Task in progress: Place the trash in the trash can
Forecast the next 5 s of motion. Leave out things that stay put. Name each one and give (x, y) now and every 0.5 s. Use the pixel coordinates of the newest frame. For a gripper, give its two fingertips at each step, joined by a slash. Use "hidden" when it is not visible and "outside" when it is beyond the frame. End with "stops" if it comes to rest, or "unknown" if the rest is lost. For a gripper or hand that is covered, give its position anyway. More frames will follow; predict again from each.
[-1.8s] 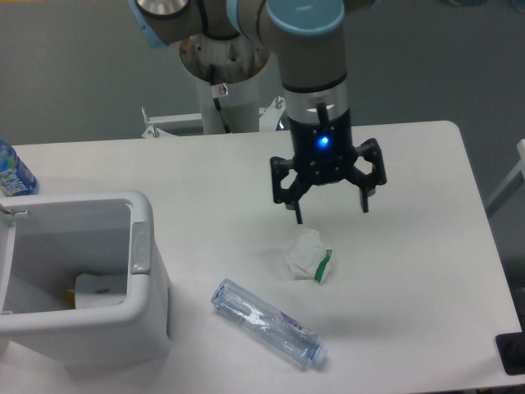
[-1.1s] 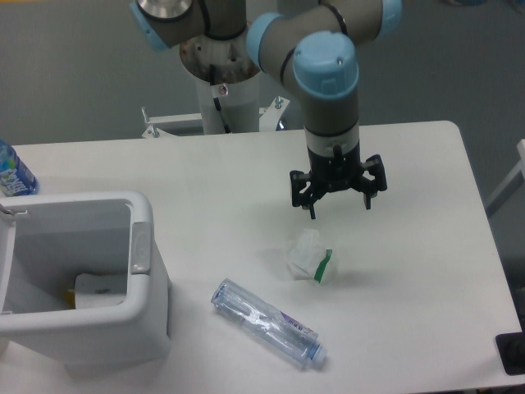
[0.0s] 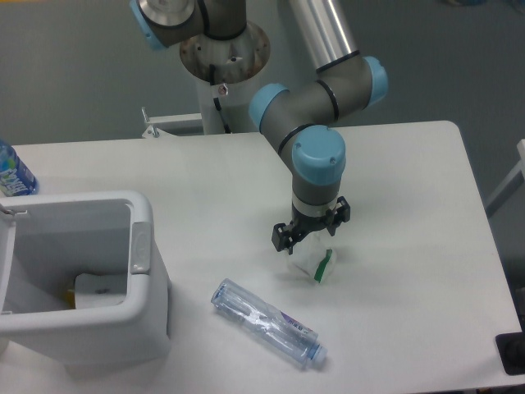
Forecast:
crumpled white wrapper with green stripe: (311, 258) (312, 259) (313, 260) (316, 261) (317, 266) (323, 265) (339, 260) (354, 251) (307, 248) (185, 258) (95, 272)
gripper: (329, 232)/(290, 250) (324, 230)/(287, 247) (322, 237)/(285, 253) (327, 241)/(289, 258) (322, 249)/(300, 260) (316, 254)/(310, 256) (328, 250)/(325, 252) (343, 243)/(338, 245) (297, 242)/(291, 244) (141, 259)/(133, 259) (112, 242)/(39, 235)

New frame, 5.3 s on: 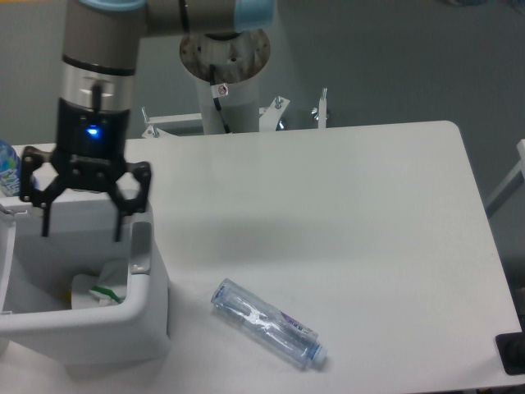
clear plastic bottle: (268, 323) (268, 323) (268, 323) (268, 323) (268, 323) (268, 323) (268, 323) (270, 315) (273, 305) (278, 305) (293, 304)
gripper: (112, 231)/(38, 224) (299, 244)/(248, 263) (366, 259)/(329, 289) (356, 315)/(322, 345) (337, 331)/(301, 359) (325, 333)/(290, 361) (322, 332)/(286, 359) (317, 335)/(290, 357) (317, 336)/(293, 355) (318, 336)/(294, 354) (338, 342)/(312, 359)

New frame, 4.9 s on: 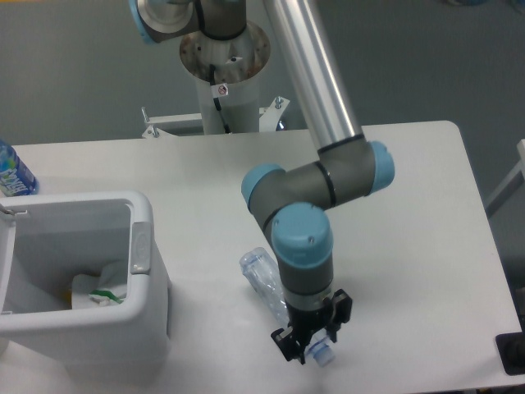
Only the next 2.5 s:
clear plastic bottle: (285, 305) (318, 297) (275, 263) (142, 261) (74, 282) (100, 257)
gripper: (326, 339)/(301, 355) (373, 334)/(343, 353) (328, 288)/(282, 305) (166, 290)/(110, 300) (85, 329)/(30, 334) (130, 302)/(45, 308)

